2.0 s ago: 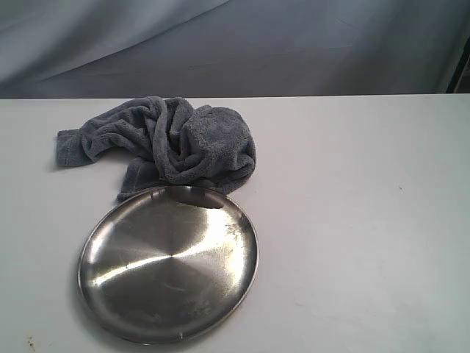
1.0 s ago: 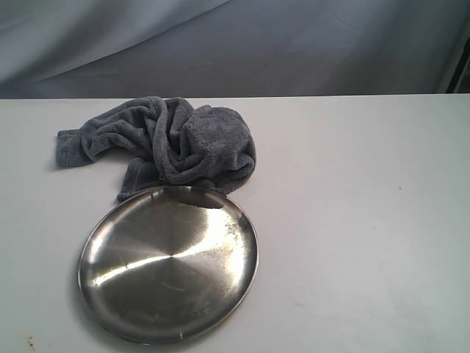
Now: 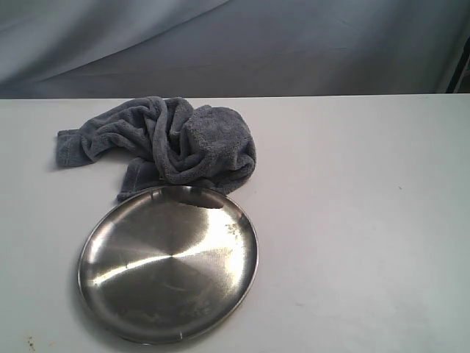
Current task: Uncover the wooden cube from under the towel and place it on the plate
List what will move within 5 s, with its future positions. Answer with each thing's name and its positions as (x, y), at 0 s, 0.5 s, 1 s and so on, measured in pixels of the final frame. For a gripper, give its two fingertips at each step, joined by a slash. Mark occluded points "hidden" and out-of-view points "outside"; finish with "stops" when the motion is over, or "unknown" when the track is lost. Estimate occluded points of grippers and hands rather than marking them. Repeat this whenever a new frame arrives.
robot's left gripper: outside (83, 68)/(83, 68) (157, 78)/(157, 78) (104, 39)/(105, 39) (136, 99)/(137, 99) (221, 95)/(221, 95) (233, 60)/(233, 60) (179, 139)/(179, 139) (263, 87)/(263, 87) (255, 71)/(255, 71) (225, 82)/(234, 88)

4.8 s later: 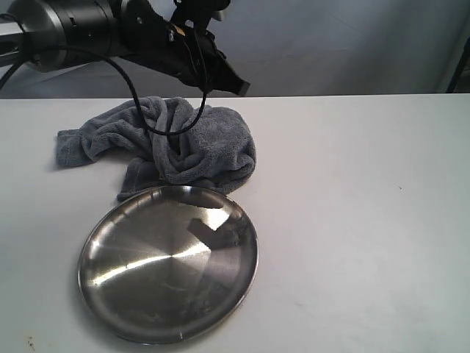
grey towel: (166, 146) (166, 146) (166, 146) (166, 146) (166, 148) (163, 149) (185, 163) (217, 156) (242, 148) (264, 123) (265, 108)
round steel plate: (168, 264) (168, 264) (168, 264) (168, 264) (168, 264) (167, 269) (168, 274) stops
robot's left gripper: (235, 75)/(236, 76) (199, 99)/(238, 131) (199, 122)/(239, 151) (198, 135)/(237, 165) (188, 160)/(202, 175) (190, 173)/(192, 175) (242, 156)/(244, 159) (263, 105)/(266, 109) (279, 83)/(282, 87) (297, 36)/(301, 40) outside

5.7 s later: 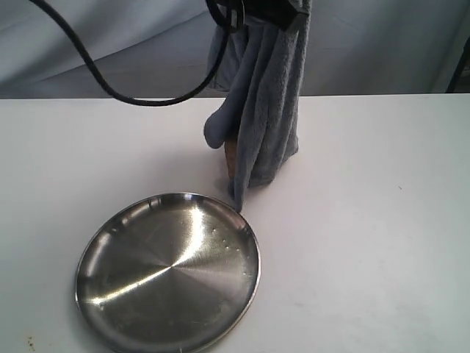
grey towel: (261, 92) (270, 85) (235, 70) (119, 61) (113, 91) (79, 120) (86, 147) (97, 166) (100, 169) stops
robot's left gripper: outside outside outside outside outside (47, 5)/(52, 7) (89, 95)/(93, 97) (112, 139)/(116, 140) (89, 143)/(140, 163) (66, 115)/(125, 136) (112, 164)/(161, 202)

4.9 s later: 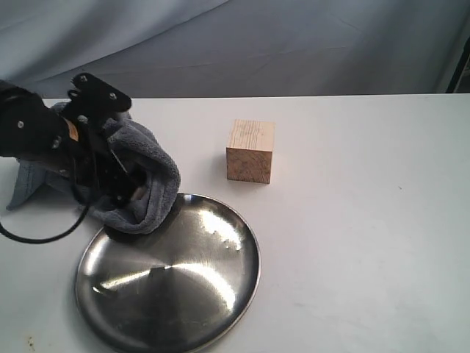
grey towel: (101, 168) (101, 166) (101, 165) (101, 158) stops
robot's left gripper: (97, 154)/(148, 188) (131, 197)/(177, 235) (159, 213)/(166, 219) (178, 183)/(179, 183) (145, 148)/(145, 148) (151, 161)/(155, 163) (125, 145)/(169, 169) (104, 101)/(156, 127) (186, 118)/(204, 131) (249, 107)/(250, 107) (260, 92)/(272, 96)

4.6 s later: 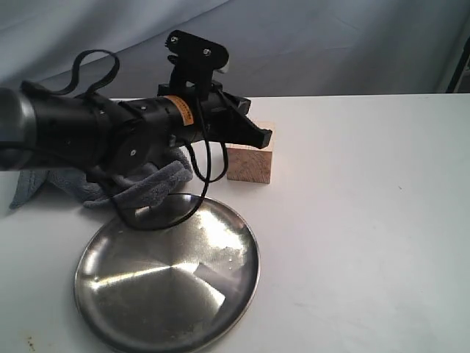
wooden cube: (250, 152) (250, 152) (250, 152) (250, 152) (250, 152) (250, 152) (248, 151) (242, 130) (221, 127) (187, 164) (164, 223)
robot's left gripper: (254, 108)/(254, 108) (251, 92)/(283, 104) (242, 102)/(295, 122) (236, 116)/(289, 131) (232, 122)/(284, 138) (235, 140)/(286, 154) (244, 133)/(285, 146) (233, 108)/(276, 128) (217, 97)/(265, 118) (176, 131)/(225, 157) (154, 199)/(199, 231)

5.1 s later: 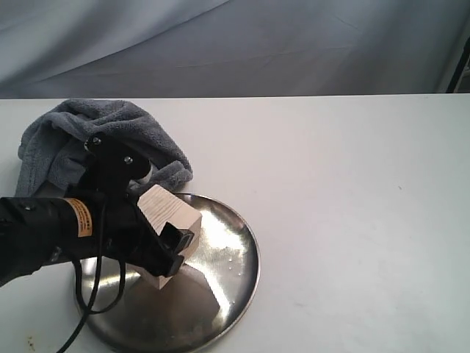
wooden cube: (161, 236) (164, 237) (168, 243) (172, 248) (170, 251) stops
robot's left gripper: (151, 207)/(197, 239) (155, 207)/(201, 235) (160, 212)/(207, 237) (162, 221)/(208, 246) (161, 225)/(206, 249) (157, 201)/(214, 233) (126, 141)/(194, 176) (94, 116)/(164, 149) (86, 129)/(87, 129) (68, 121)/(68, 121) outside

